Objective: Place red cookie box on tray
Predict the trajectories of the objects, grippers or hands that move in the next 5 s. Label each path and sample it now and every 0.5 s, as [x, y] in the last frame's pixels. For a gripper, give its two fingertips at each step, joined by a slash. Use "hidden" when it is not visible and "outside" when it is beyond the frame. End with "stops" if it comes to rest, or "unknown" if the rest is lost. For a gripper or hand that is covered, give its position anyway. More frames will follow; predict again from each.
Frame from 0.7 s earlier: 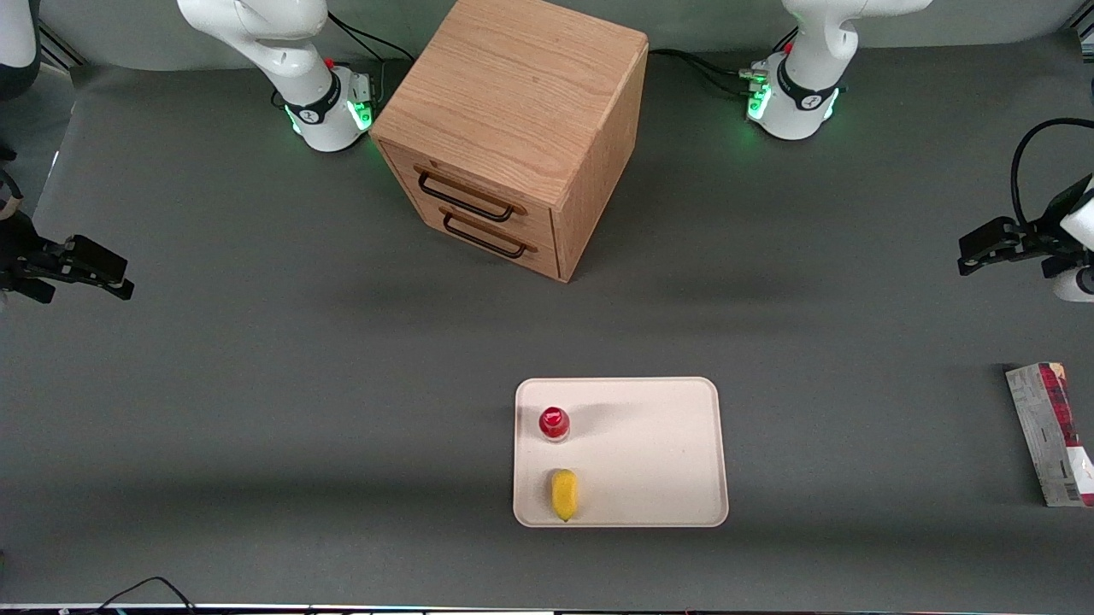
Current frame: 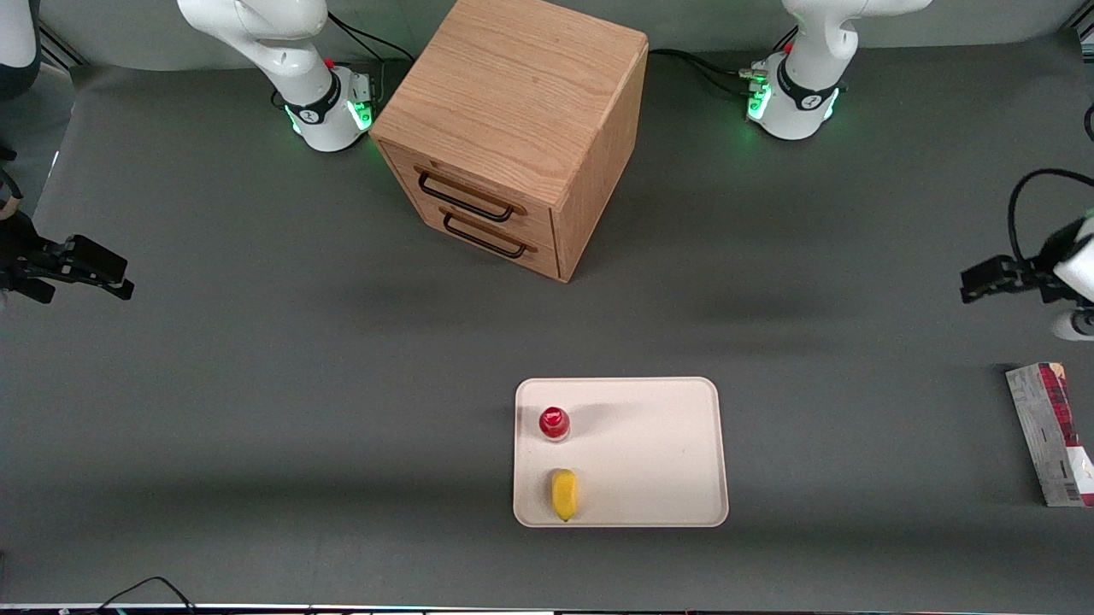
red and white cookie box: [1053, 434] [1053, 434] [1053, 434] [1053, 434] [1054, 438] [1048, 444] [943, 443] [838, 442] [737, 441] [715, 446] [710, 449]
gripper: [964, 297]/[1038, 297] [1058, 357]/outside [1061, 406]/outside [1037, 418]/outside [1044, 423]/[1061, 424] [1056, 433]/[1058, 434] [984, 443]/[986, 443] [825, 433]/[828, 433] [728, 429]/[730, 429] [710, 436]/[712, 436] [702, 442]/[709, 442]

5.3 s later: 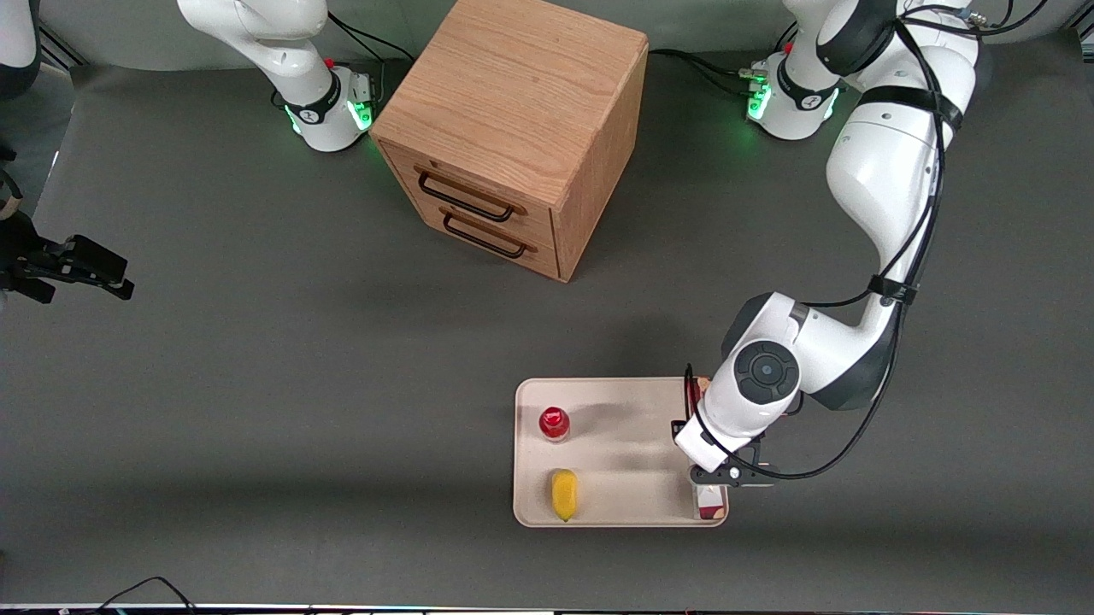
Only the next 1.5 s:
gripper: [691, 443]/[721, 443] [720, 442]/[774, 437] [864, 427]/[930, 423] unknown

